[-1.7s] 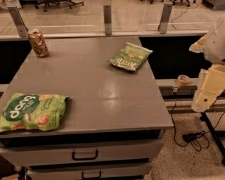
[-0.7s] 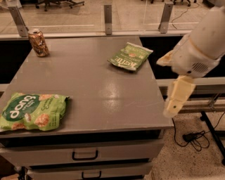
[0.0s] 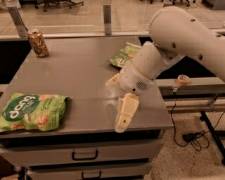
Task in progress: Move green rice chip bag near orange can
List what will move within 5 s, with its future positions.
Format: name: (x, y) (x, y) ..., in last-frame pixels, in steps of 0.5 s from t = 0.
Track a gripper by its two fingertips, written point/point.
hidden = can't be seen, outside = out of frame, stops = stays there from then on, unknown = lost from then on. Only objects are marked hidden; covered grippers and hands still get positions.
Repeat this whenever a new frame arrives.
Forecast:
green Dang rice chip bag: (34, 112) (34, 112) (34, 112) (34, 112) (34, 112) (32, 111) (30, 109) (41, 97) (58, 84) (64, 78) (78, 58)
robot gripper: (106, 84)/(119, 130) (100, 84)/(112, 129) (85, 81)/(96, 124) (70, 80)/(79, 120) (60, 82)/(67, 122) (55, 89)/(60, 120) (54, 94)/(57, 114) (62, 88)/(63, 103) (75, 77)/(75, 92) (80, 71)/(79, 86) (92, 53)/(91, 66)

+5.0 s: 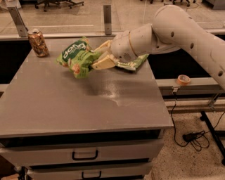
green Dang rice chip bag: (78, 58) (77, 58) (76, 54) (75, 50) (71, 46) (66, 44) (63, 46) (60, 48) stops
robot gripper: (92, 53)/(91, 66) (91, 53)/(90, 66) (89, 50)/(88, 62) (85, 46)/(84, 57) (80, 43)/(79, 53) (75, 41)/(73, 51) (71, 41)/(68, 53) (73, 37)/(69, 53) (85, 23)/(82, 48) (97, 9)/(95, 43) (127, 0)/(123, 31)

